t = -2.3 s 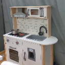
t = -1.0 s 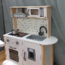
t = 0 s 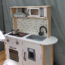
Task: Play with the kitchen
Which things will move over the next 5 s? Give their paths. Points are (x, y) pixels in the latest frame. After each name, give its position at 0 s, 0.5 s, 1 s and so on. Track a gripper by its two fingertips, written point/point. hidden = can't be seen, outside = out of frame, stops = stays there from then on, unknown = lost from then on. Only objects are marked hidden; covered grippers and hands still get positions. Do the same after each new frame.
gripper: (5, 33)/(8, 37) (4, 32)/(6, 37) (7, 30)/(9, 35) (12, 29)/(12, 34) (14, 28)/(15, 33) (15, 27)/(15, 32) (16, 27)/(16, 31) (16, 27)/(16, 31) (15, 28)/(15, 32) (15, 28)/(15, 32) (16, 28)/(16, 31)

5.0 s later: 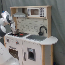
gripper: (16, 28)/(16, 31) (16, 28)/(16, 31) (16, 29)/(16, 31) (15, 29)/(16, 32) (15, 29)/(17, 32) (16, 29)/(17, 32) (16, 29)/(17, 31) (15, 29)/(17, 31) (15, 29)/(16, 32) (15, 29)/(16, 32) (15, 30)/(17, 32)

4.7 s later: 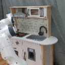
small steel pot: (15, 32) (15, 32) (15, 31) (16, 31) (16, 30) (17, 30) (18, 30) (19, 31) (20, 32) (21, 32) hidden
gripper: (15, 30)/(16, 32) (15, 31)/(16, 33) (16, 33)/(16, 33) (16, 33)/(16, 33) (16, 32)/(16, 32) (16, 31)/(16, 31) (17, 31)/(17, 31) (18, 32)/(18, 32) (18, 33)/(18, 33) (19, 34)/(19, 34) (19, 35)/(19, 35)

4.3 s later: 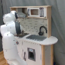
small steel pot: (21, 32) hidden hidden hidden hidden hidden hidden (35, 34) (36, 35) (36, 36) (35, 37)
gripper: (19, 34)/(19, 34) (19, 35)/(19, 35) (20, 36)/(20, 36) (21, 36)/(21, 36) (22, 36)/(22, 36) (25, 36)/(25, 36) (30, 36)/(30, 36) (32, 37)/(32, 37) (34, 38)/(34, 38) (33, 39)/(33, 39) (33, 39)/(32, 39)

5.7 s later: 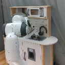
gripper: (35, 36)/(31, 40) (32, 32)/(29, 35) (28, 29)/(25, 32) (24, 27)/(21, 31) (21, 26)/(18, 30) (16, 26)/(15, 30) (12, 26)/(11, 30) (8, 26)/(8, 30) (3, 27)/(4, 31) outside/(1, 33) outside

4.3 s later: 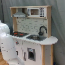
gripper: (1, 29)/(2, 32) outside outside outside outside/(2, 45) (3, 43)/(5, 45) (5, 43)/(8, 45) (7, 43)/(10, 44) (10, 42)/(13, 43) (11, 42)/(15, 43) (11, 42)/(15, 43)

